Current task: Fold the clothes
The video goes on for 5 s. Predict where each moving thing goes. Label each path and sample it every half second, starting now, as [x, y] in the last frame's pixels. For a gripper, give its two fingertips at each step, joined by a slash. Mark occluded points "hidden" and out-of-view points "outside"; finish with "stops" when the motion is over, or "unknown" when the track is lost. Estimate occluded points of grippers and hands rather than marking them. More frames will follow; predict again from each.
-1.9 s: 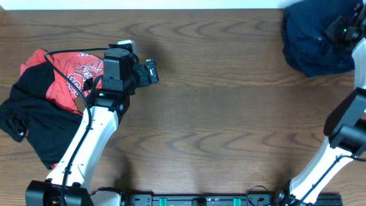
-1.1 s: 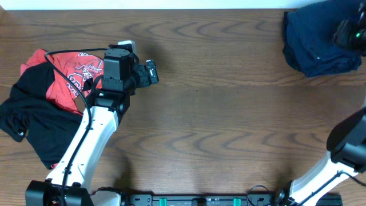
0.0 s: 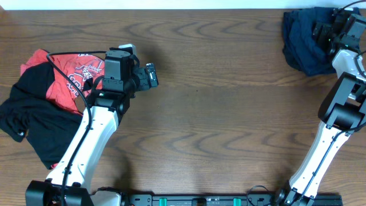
robot's right gripper: [317, 24]/[342, 28] [326, 3]/[355, 4] [296, 6]/[323, 4] [289, 22]/[313, 22] outside outside outside [309, 40]/[350, 42] [293, 58]/[336, 54] [284, 96]/[315, 101] [274, 111]/[303, 114]

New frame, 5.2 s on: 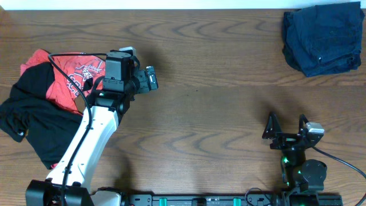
robot's left gripper: [127, 77]/[154, 72] [127, 77]/[154, 72] [127, 77]/[154, 72] [127, 78]/[154, 74] [113, 71]/[141, 65] [98, 85]/[129, 86] [109, 108]/[138, 113] [111, 115]/[140, 120] [107, 114]/[137, 118] stops

